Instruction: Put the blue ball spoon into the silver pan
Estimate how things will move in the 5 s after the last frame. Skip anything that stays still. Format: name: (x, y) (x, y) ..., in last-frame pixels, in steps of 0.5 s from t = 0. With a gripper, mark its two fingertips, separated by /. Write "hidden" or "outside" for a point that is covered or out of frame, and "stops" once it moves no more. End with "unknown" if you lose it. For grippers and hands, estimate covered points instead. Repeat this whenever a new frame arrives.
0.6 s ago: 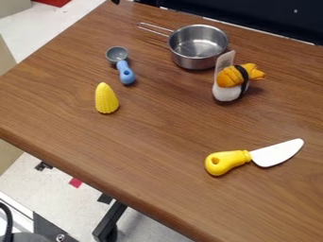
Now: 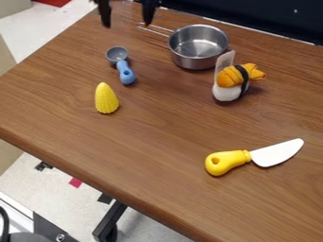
blue-handled spoon with gray scoop: (121, 65) (121, 65) (121, 65) (123, 64) (123, 53) (127, 25) (170, 10) (191, 23) (198, 31) (195, 49) (194, 48)
black robot gripper: (107, 27)/(147, 25) (110, 50)/(148, 47) (112, 72)/(149, 68) (121, 82)/(148, 78) (126, 72)/(146, 69) (132, 44)/(152, 41) (177, 27)/(196, 23) (198, 37)/(217, 32) (206, 43)/(224, 38) (206, 51)/(230, 43) (193, 42)/(226, 30)

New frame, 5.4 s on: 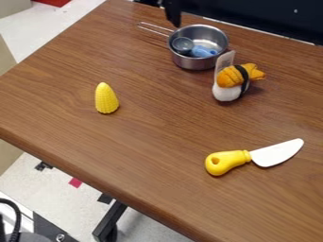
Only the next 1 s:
black robot gripper: (177, 27)/(215, 15) (128, 32)/(167, 21) (110, 36)/(153, 28)

